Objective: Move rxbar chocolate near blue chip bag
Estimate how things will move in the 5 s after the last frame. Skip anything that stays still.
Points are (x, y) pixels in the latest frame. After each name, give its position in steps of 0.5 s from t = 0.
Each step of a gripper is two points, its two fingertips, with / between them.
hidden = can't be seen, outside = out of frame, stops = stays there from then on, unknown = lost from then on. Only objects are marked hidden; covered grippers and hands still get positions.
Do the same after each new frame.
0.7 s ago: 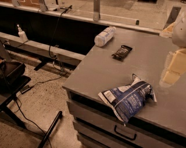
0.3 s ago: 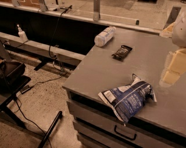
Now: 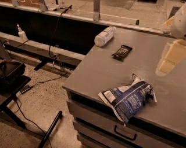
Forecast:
black rxbar chocolate bar: (122, 53) (122, 53) (122, 53) (122, 53) (122, 53) (122, 53) (121, 53) (121, 53) (124, 53) (140, 54) (149, 59)
robot gripper with yellow fingers: (160, 74)/(161, 27) (146, 59)/(154, 21) (136, 55)/(147, 24) (128, 57)/(141, 29) (120, 60)/(135, 35) (116, 62)/(127, 41) (115, 60)/(122, 48) (116, 58)/(119, 52) (120, 57)/(122, 52) (136, 59)/(137, 52) (145, 64)/(145, 56)

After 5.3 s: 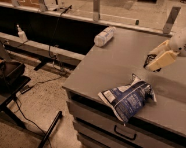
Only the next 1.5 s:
black rxbar chocolate bar: (153, 63) (151, 65) (148, 75) (148, 75)
robot gripper with yellow fingers: (148, 68)/(149, 59) (148, 68)/(150, 54) (151, 73)/(155, 44) (155, 73)/(160, 43)

